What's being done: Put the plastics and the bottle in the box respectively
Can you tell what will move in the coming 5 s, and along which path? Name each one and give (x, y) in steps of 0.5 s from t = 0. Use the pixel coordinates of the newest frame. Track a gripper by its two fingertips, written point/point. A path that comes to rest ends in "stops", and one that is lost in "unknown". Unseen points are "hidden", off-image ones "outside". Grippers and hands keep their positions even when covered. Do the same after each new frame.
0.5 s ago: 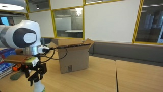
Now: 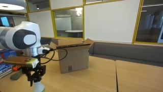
white spray bottle with green label: (39, 89) (41, 83) (43, 78) (45, 72) (50, 53) (57, 41) (63, 34) (66, 38) (69, 42) (68, 44) hidden
gripper: (40, 80)/(30, 79) (38, 81)/(33, 80) (39, 79)/(34, 78) (45, 63)/(40, 62) (48, 43)/(44, 43) (54, 29)/(50, 29) (64, 23)/(60, 23) (69, 25)/(66, 25) (72, 34)/(69, 34) (69, 37)/(66, 37) (70, 41)/(67, 40)

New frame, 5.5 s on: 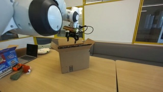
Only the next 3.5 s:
gripper: (75, 44)/(69, 42) (76, 41)/(70, 39) (77, 32)/(70, 30) (77, 28)/(69, 27) (76, 36)/(67, 35) (74, 52)/(63, 49) (71, 61)/(57, 60) (68, 63)/(52, 62)

